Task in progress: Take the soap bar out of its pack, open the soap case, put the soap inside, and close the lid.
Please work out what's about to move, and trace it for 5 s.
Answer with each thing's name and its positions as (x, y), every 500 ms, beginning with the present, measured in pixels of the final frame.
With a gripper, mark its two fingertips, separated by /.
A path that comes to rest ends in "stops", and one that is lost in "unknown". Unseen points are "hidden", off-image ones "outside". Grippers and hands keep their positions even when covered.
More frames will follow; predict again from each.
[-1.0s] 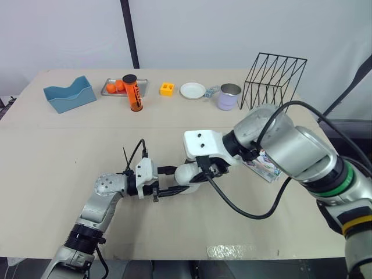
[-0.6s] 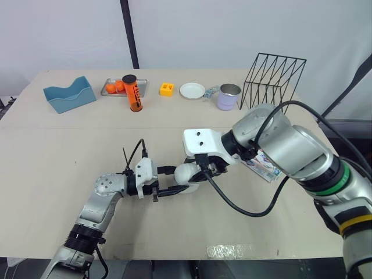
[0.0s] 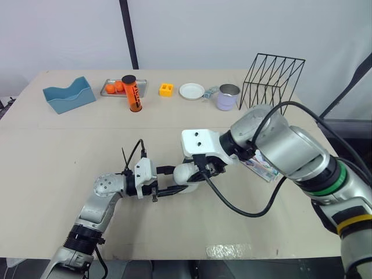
right gripper: (187, 181)/(183, 163) (188, 189)/(184, 166) (193, 196)/(188, 167) (200, 187)/(197, 158) (208, 172)/(206, 153) (200, 162)/(199, 156) (190, 167)/(190, 163) (187, 171)/(187, 169) (187, 172)/(186, 169) (191, 174)/(190, 167) (201, 178)/(200, 160)

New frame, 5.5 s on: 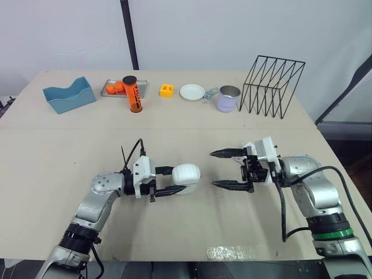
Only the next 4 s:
white soap case: (186, 178) (183, 177) (176, 164) (169, 196) (164, 198) (162, 196) stops
left gripper: (187, 187)/(184, 171) (184, 185)/(180, 170) (178, 165)/(175, 160) (171, 192)/(170, 189) (167, 193)/(166, 190) (166, 193)/(165, 190) (156, 184)/(151, 176) (140, 174)/(126, 159) (134, 178)/(117, 163)
right gripper: (212, 183)/(209, 154) (213, 189)/(212, 158) (214, 186)/(212, 155) (214, 187)/(211, 156) (215, 194)/(210, 163) (215, 196)/(210, 164) (215, 194)/(213, 163) (214, 191)/(218, 165) (212, 192)/(221, 169)

